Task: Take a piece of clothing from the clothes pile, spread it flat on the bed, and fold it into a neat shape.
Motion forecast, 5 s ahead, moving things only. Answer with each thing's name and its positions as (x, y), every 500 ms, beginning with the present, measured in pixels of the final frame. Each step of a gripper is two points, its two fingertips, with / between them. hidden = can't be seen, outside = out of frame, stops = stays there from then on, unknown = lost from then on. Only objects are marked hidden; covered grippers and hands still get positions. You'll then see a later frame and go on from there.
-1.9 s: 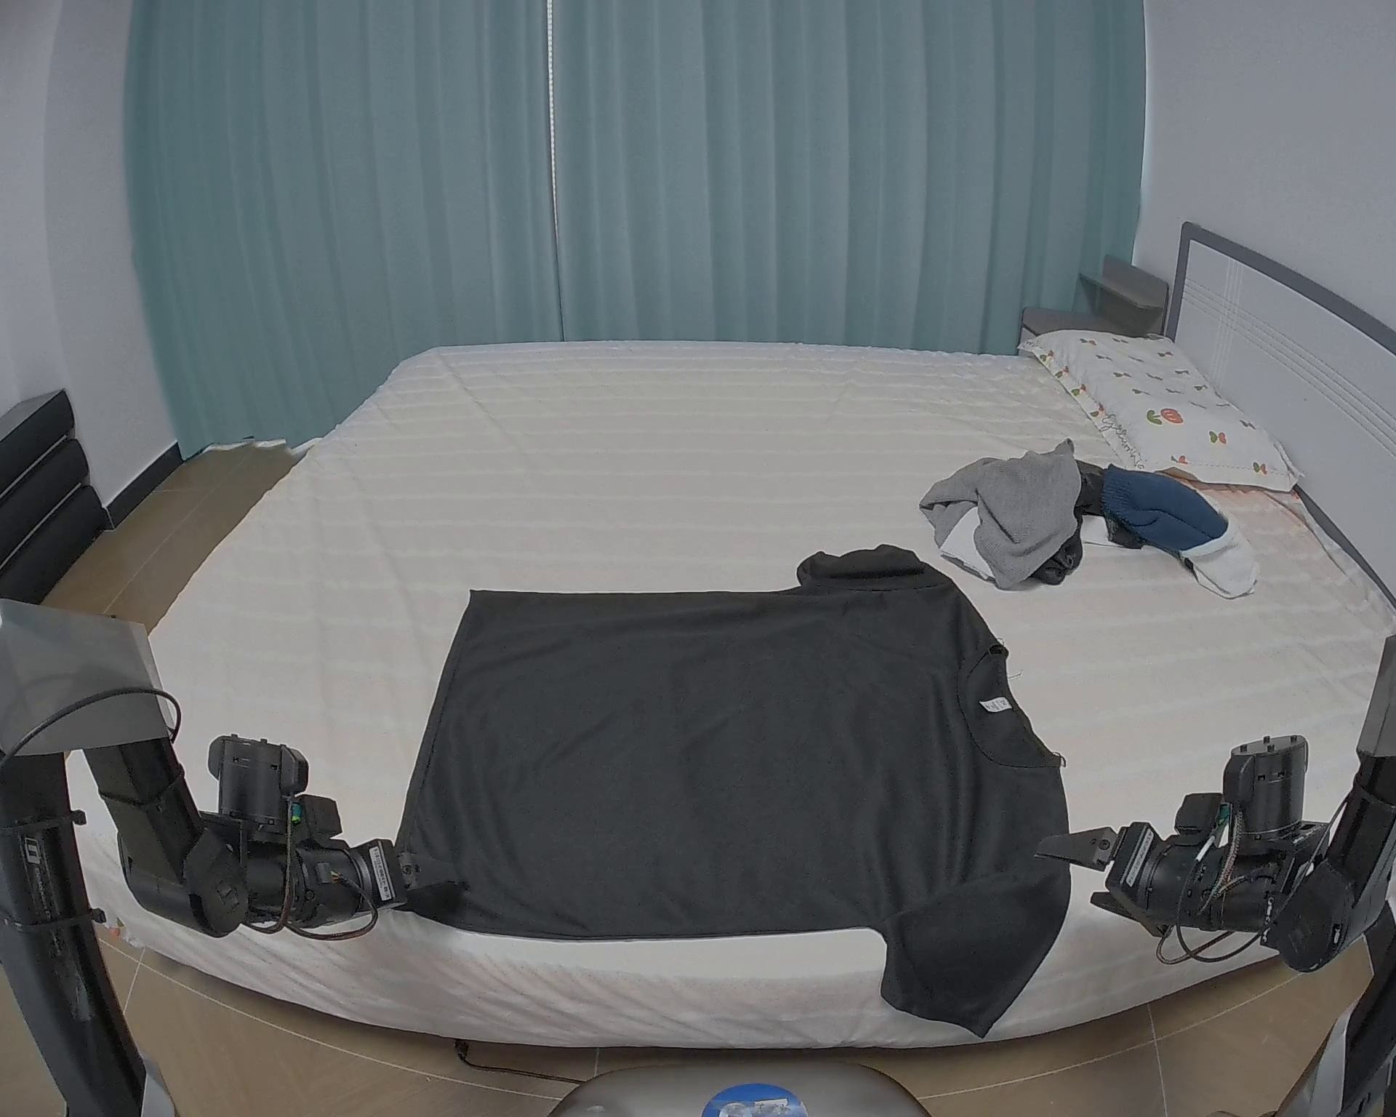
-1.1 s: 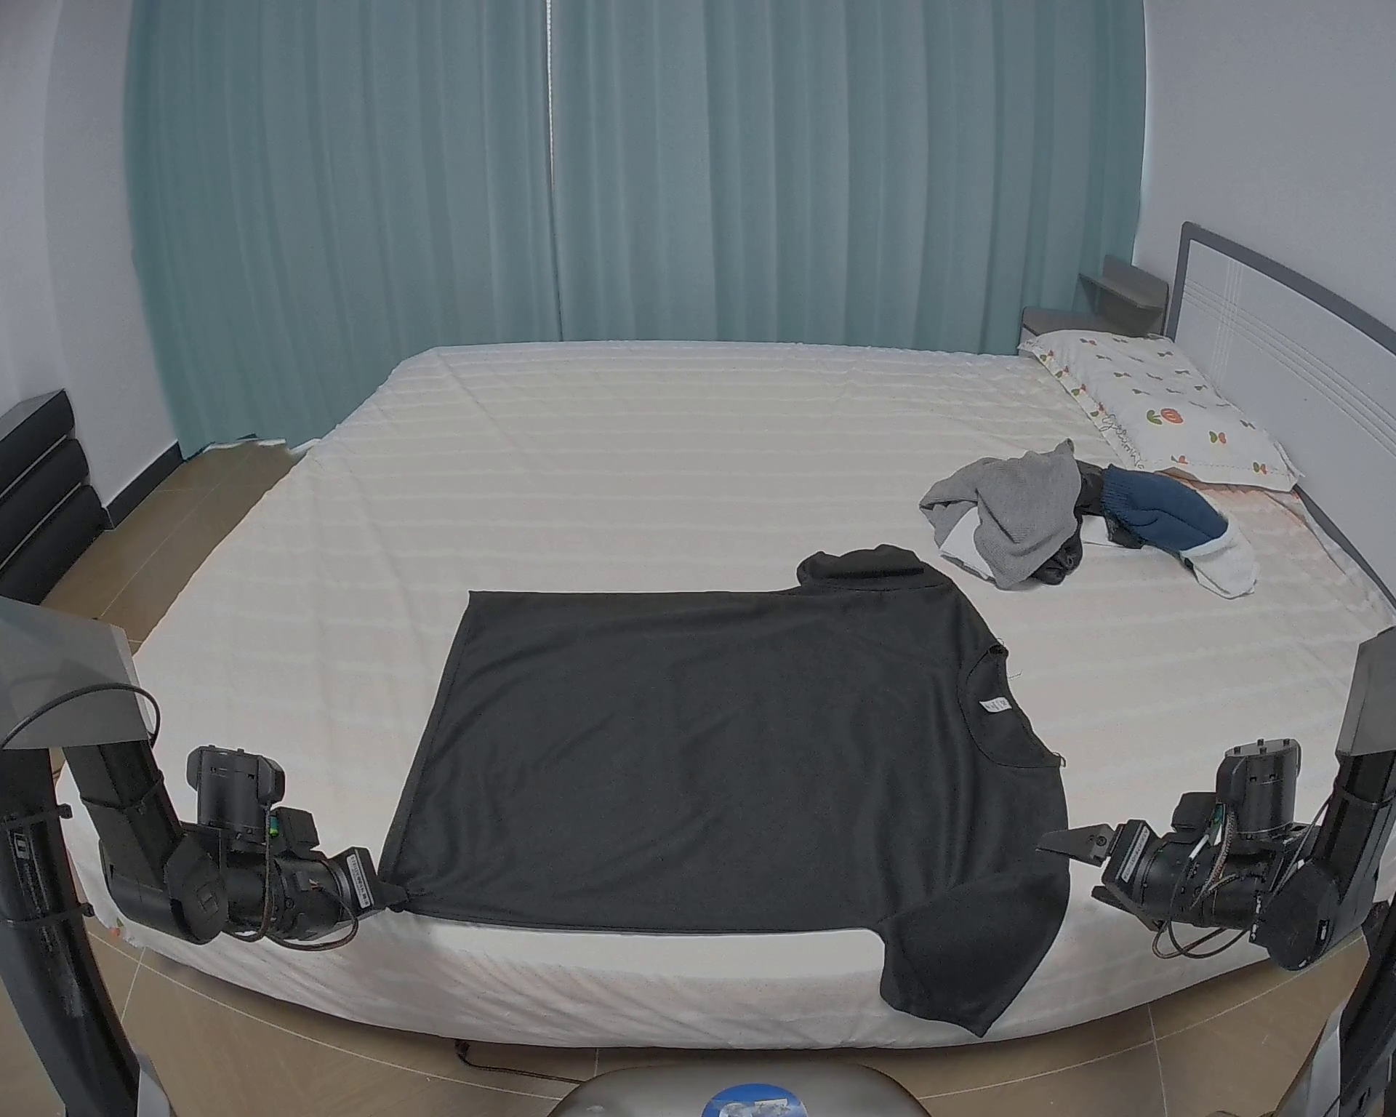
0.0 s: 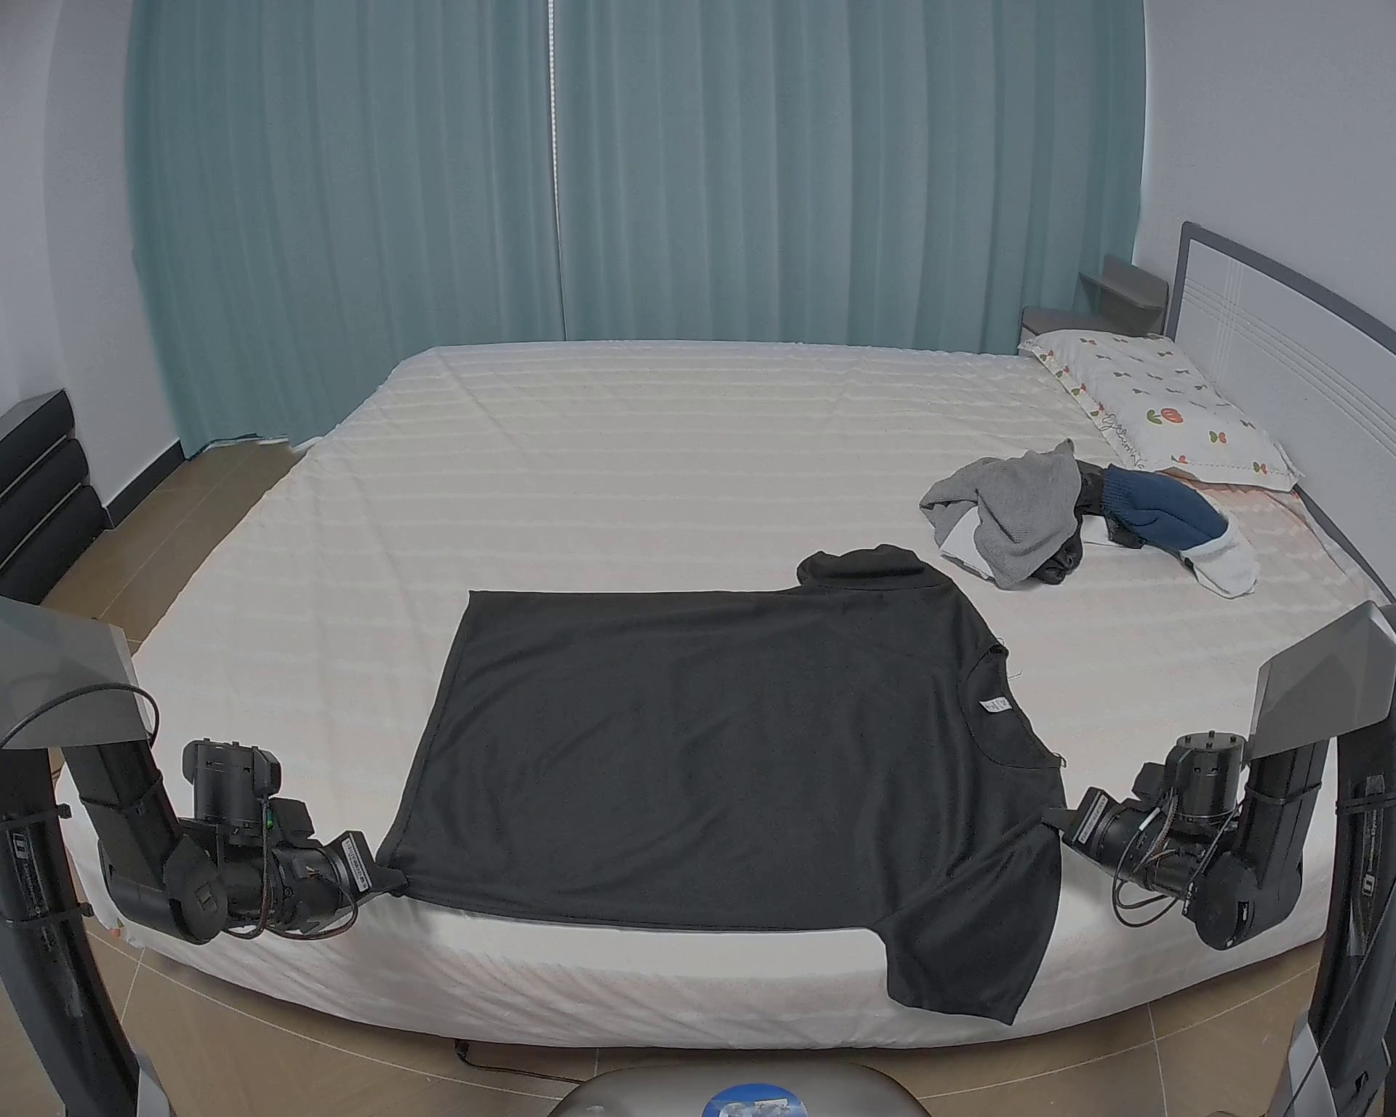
black T-shirt: (750, 761) (748, 755) (748, 755) (748, 755) (748, 755) (748, 755) (753, 761) (755, 775) (757, 801) (761, 825) (761, 825)
robot's left gripper: (398, 882)/(402, 880) (399, 882)/(403, 879) (399, 881)/(403, 879) (399, 882)/(403, 879) (399, 881)/(402, 879) (399, 882)/(402, 879) (393, 889)/(397, 887) (383, 907)/(388, 905) (370, 950)/(375, 950) (361, 976)/(366, 977) (355, 986)/(360, 988)
robot's right gripper: (1052, 800)/(1055, 802) (1038, 761)/(1041, 763) (1032, 756)/(1080, 796) (1019, 854)/(1064, 878) (992, 855)/(1038, 877) (1034, 871)/(1037, 872) (1060, 912)/(1062, 913) (1073, 954)/(1075, 956) (1092, 965)/(1095, 966) (1105, 984)/(1108, 984) (1116, 983)/(1120, 983)

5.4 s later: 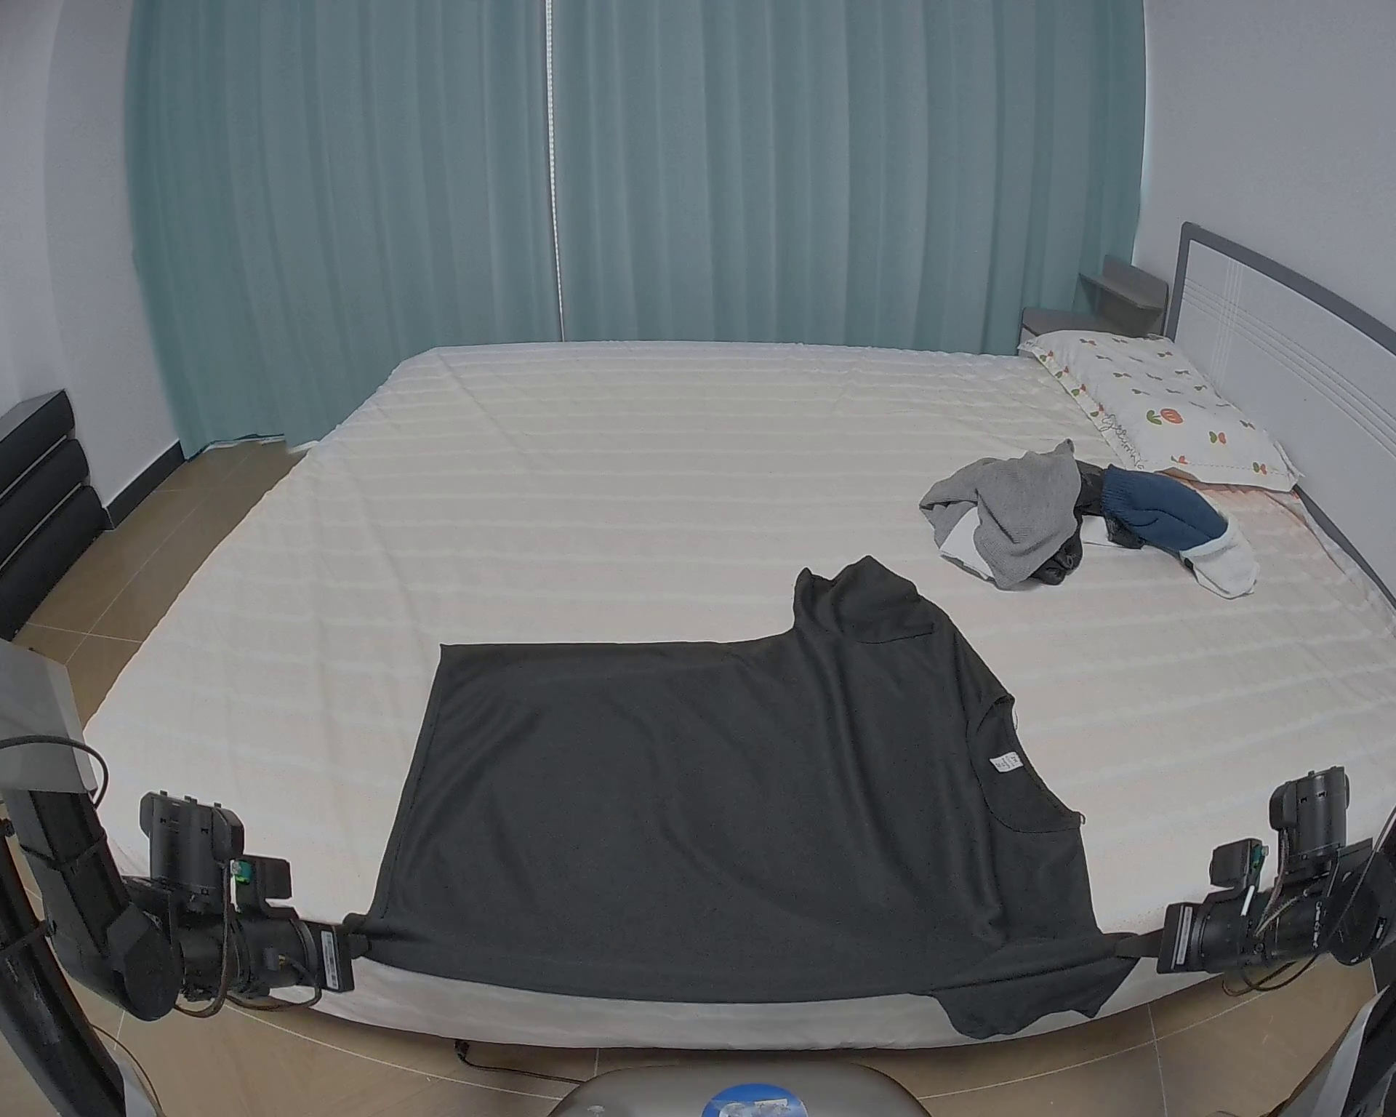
black T-shirt: (761, 825) (760, 810) (760, 794) (758, 784) stops
robot's left gripper: (356, 932)/(362, 933) (362, 850)/(367, 849) (353, 846)/(358, 845) (356, 843)/(361, 842) (380, 831)/(385, 829) (395, 808)/(399, 806) (379, 821)/(446, 777) (381, 811)/(430, 744) (373, 821)/(408, 744) stops
robot's right gripper: (1124, 931)/(1127, 931) (1115, 834)/(1119, 835) (1108, 817)/(1111, 818) (1095, 809)/(1098, 810) (1084, 781)/(1088, 782) (1064, 774)/(1067, 776) (1028, 757)/(1072, 788) (1034, 754)/(1081, 818) (989, 799)/(1035, 879) (973, 786)/(1014, 866) (975, 791)/(1018, 869)

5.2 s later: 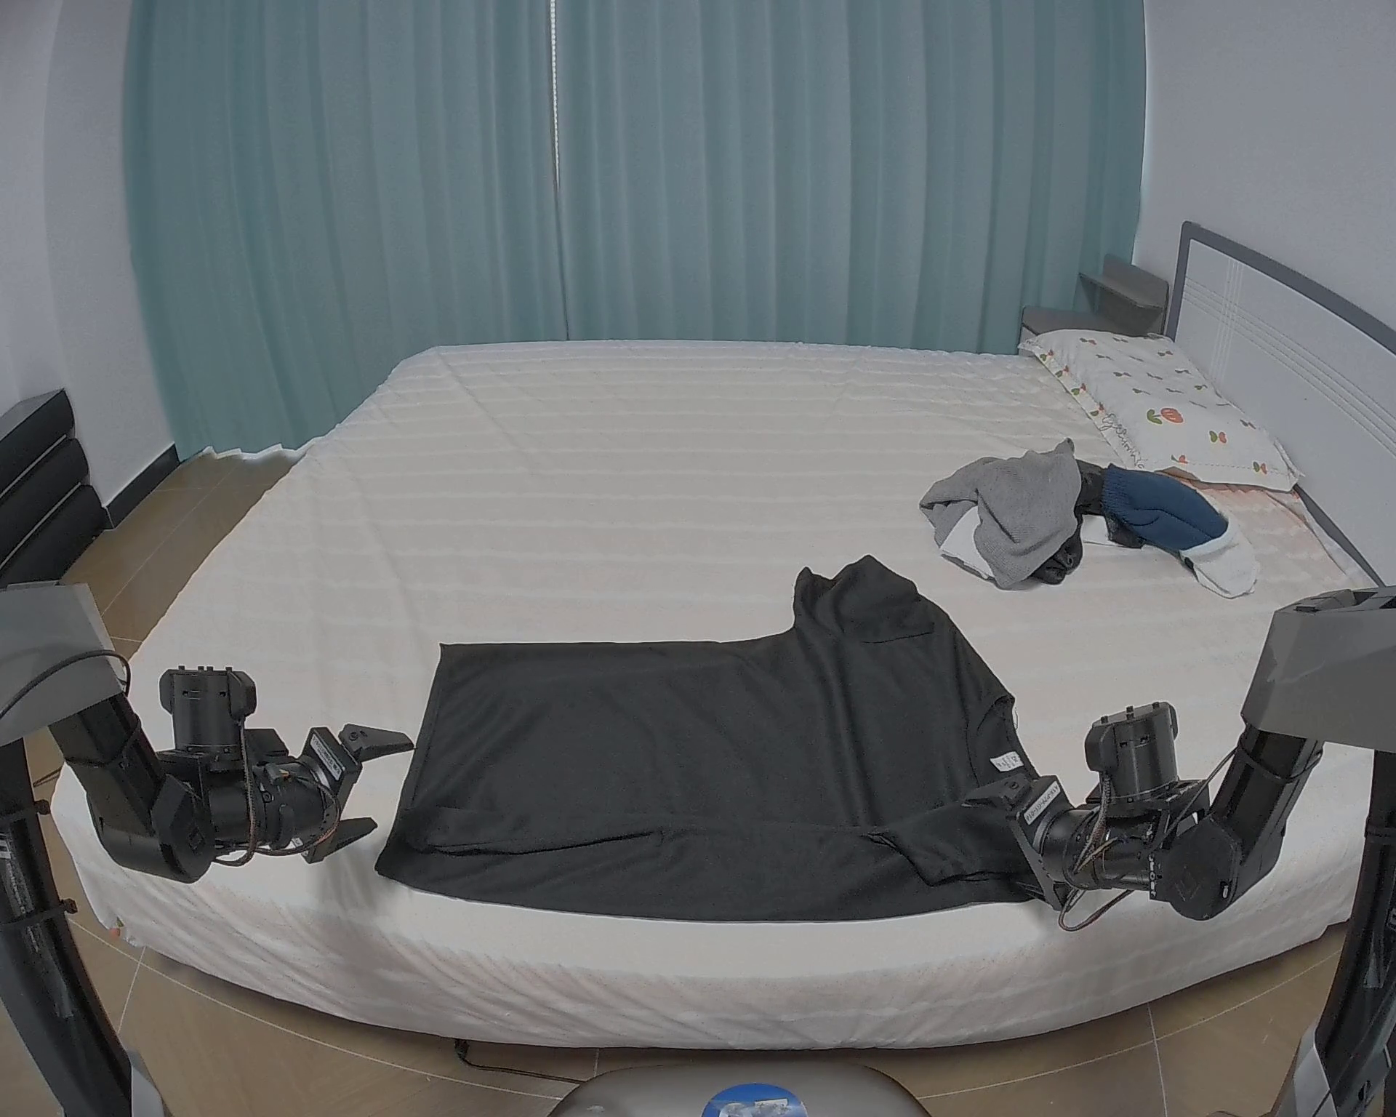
robot's left gripper: (373, 821)/(409, 745) (373, 822)/(409, 745) (373, 822)/(409, 745) (373, 822)/(409, 746) (373, 819)/(409, 742) (368, 805)/(403, 729) (367, 786)/(394, 698) (413, 809)/(447, 718) (466, 894)/(539, 827) (473, 892)/(547, 828) (418, 790)/(476, 716)
robot's right gripper: (976, 793)/(1015, 865) (1004, 834)/(1007, 838) (1014, 843)/(1017, 847) (993, 819)/(1042, 893) (1004, 746)/(1050, 823) (974, 768)/(1019, 839) (1008, 722)/(1038, 806) (1011, 729)/(1041, 813) stops

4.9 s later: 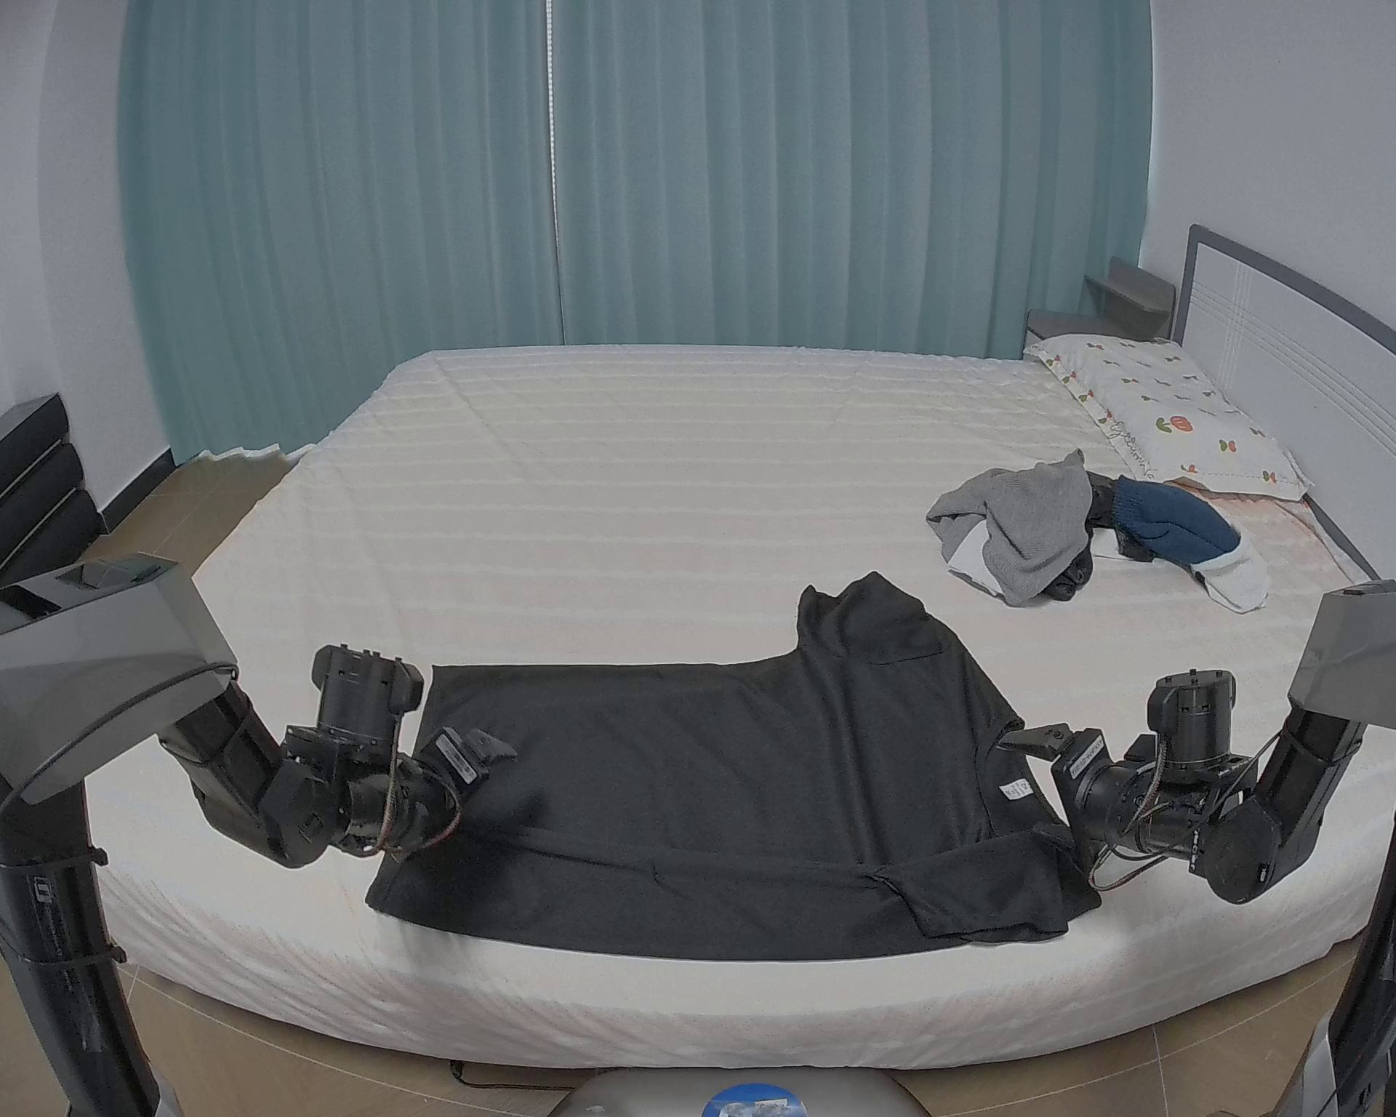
robot's left gripper: (435, 815)/(499, 745) (390, 755)/(435, 676) (399, 781)/(457, 726) (403, 815)/(465, 769) (428, 810)/(432, 807) (406, 811)/(409, 809) (394, 798)/(398, 795) (394, 798)/(398, 795) (394, 798)/(398, 795) (393, 799)/(396, 796) (378, 812)/(381, 810)
robot's right gripper: (1008, 734)/(1039, 816) (1008, 738)/(1040, 820) (1009, 743)/(1042, 824) (1008, 750)/(1041, 829) (1018, 744)/(1050, 825) (1026, 752)/(1065, 823) (1023, 762)/(1073, 808) (1002, 762)/(1053, 790) (1002, 789)/(1047, 811) (1035, 816)/(1038, 817) (1058, 812)/(1060, 813)

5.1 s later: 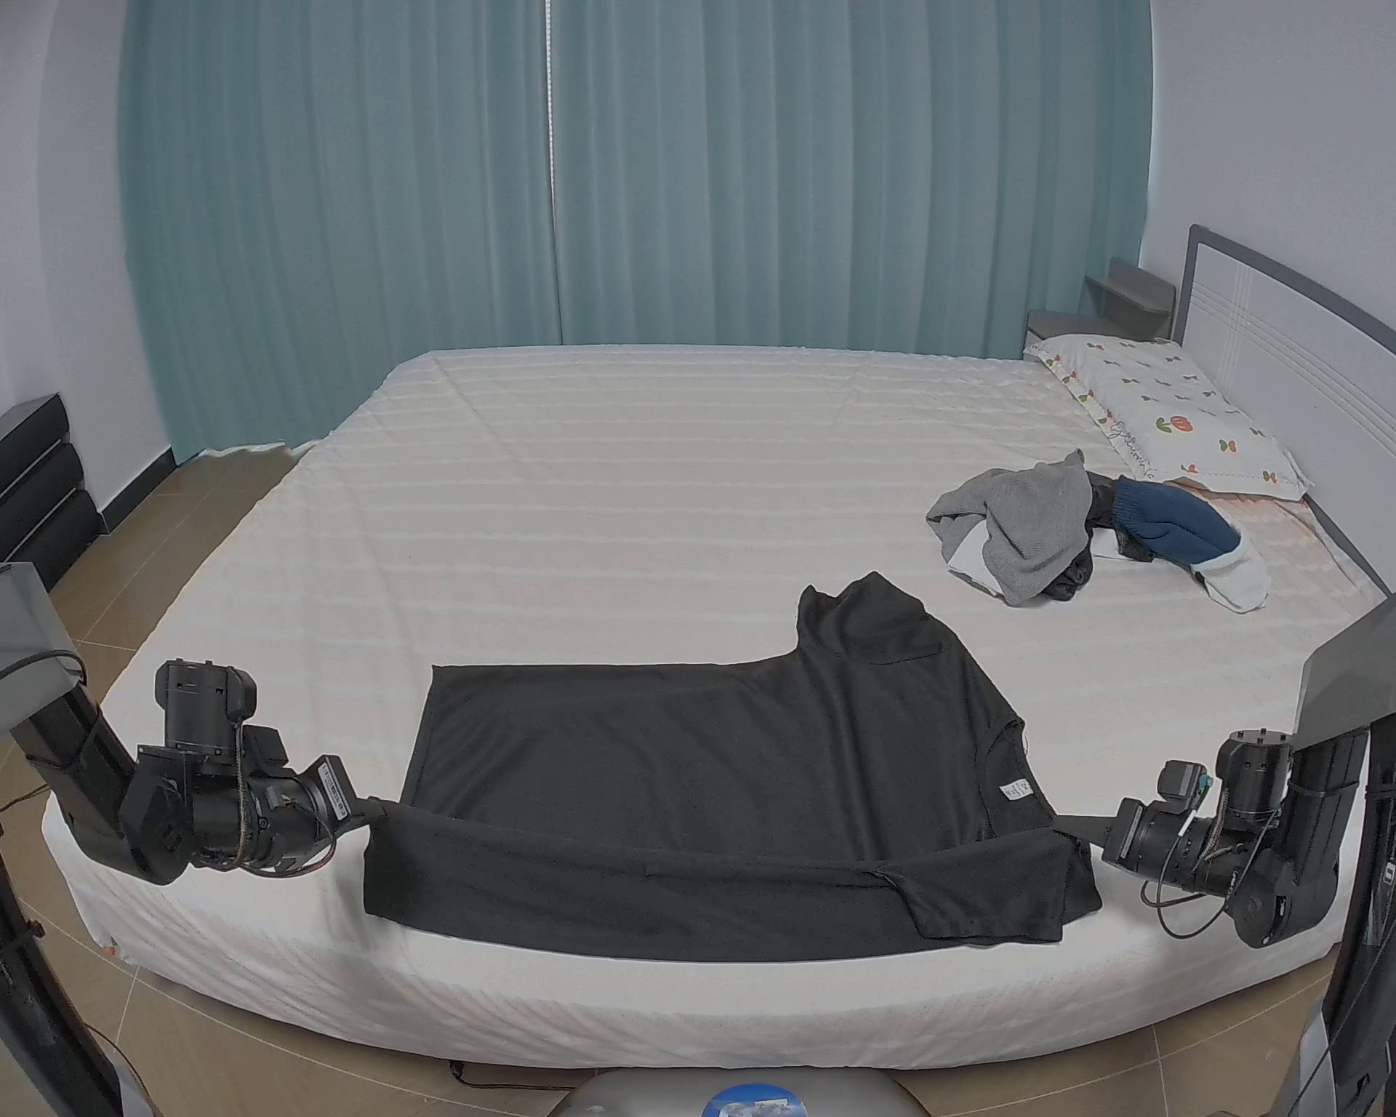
black T-shirt: (753, 803) (752, 805) (750, 806) (750, 807) (750, 805) (750, 804) (750, 803) (750, 803) (750, 803) (750, 822) (750, 860)
robot's left gripper: (374, 817)/(378, 815) (346, 848)/(350, 846) (337, 883)/(341, 881) (339, 898)/(343, 895) (349, 854)/(353, 851) (370, 842)/(374, 839) (387, 843)/(391, 841) (394, 852)/(404, 844) (351, 855)/(413, 795) (338, 838)/(394, 769) (338, 838)/(394, 769)
robot's right gripper: (1063, 812)/(1065, 813) (1095, 821)/(1097, 822) (1110, 816)/(1111, 818) (1110, 829)/(1112, 830) (1107, 796)/(1109, 797) (1082, 792)/(1084, 793) (1055, 797)/(1057, 798) (1044, 799)/(1055, 805) (1043, 765)/(1076, 797) (1058, 751)/(1082, 796) (1056, 760)/(1080, 806)

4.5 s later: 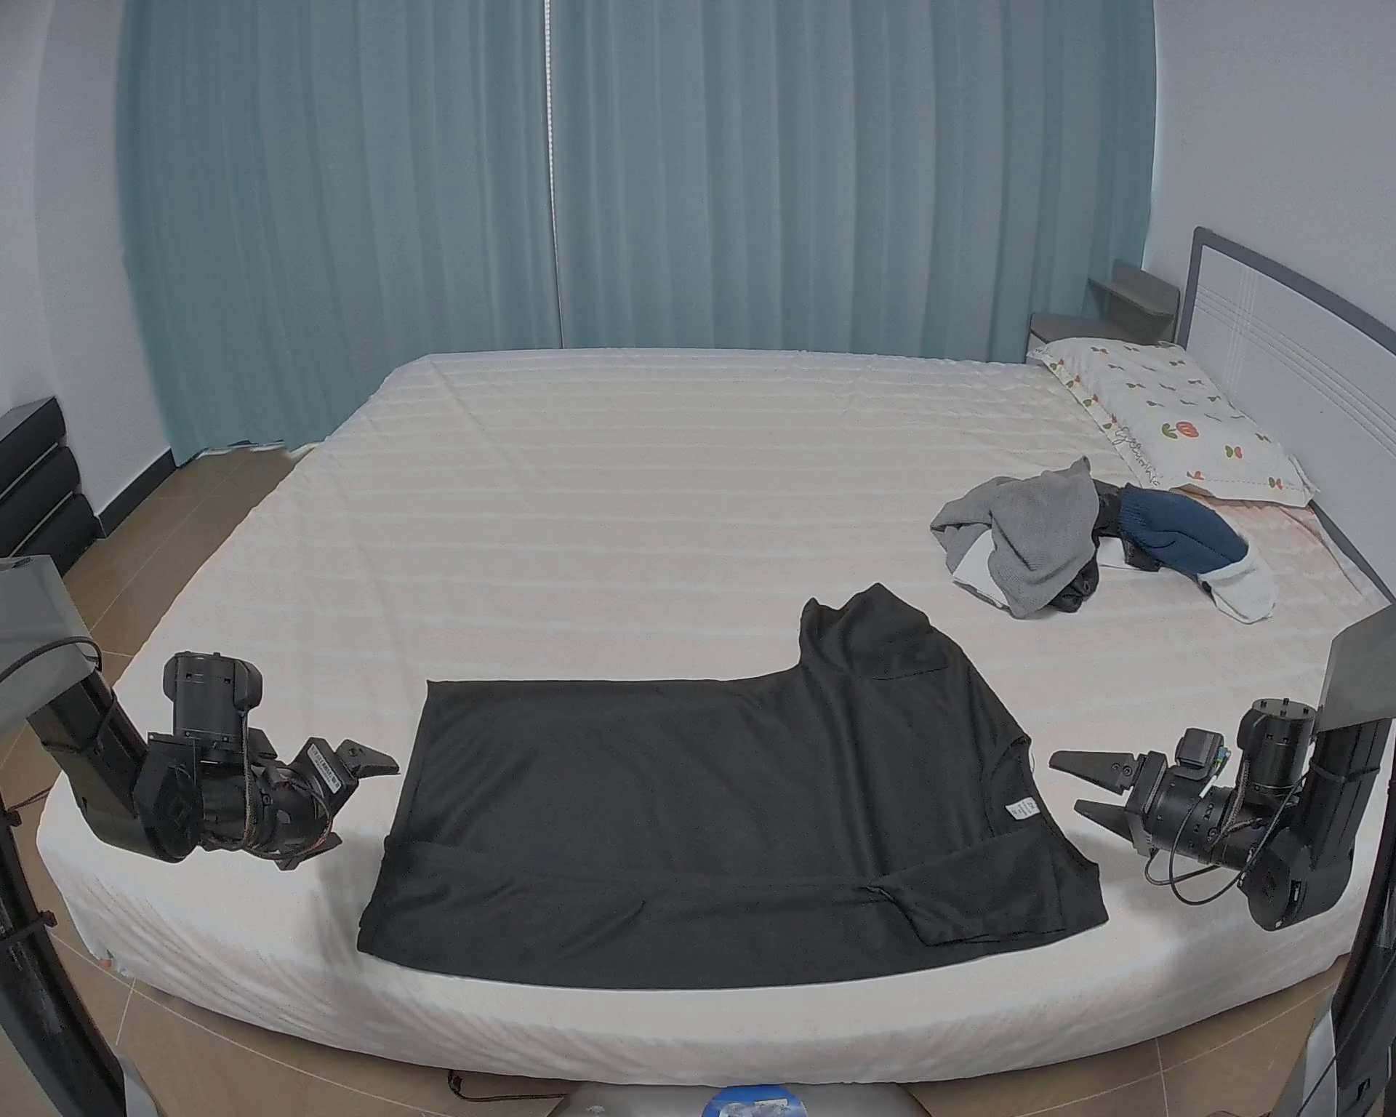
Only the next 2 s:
black T-shirt: (750, 822) (750, 860) stops
robot's left gripper: (338, 838)/(394, 769) (338, 838)/(394, 769) (352, 764)/(406, 696) (401, 695)/(455, 641) (420, 714)/(467, 675)

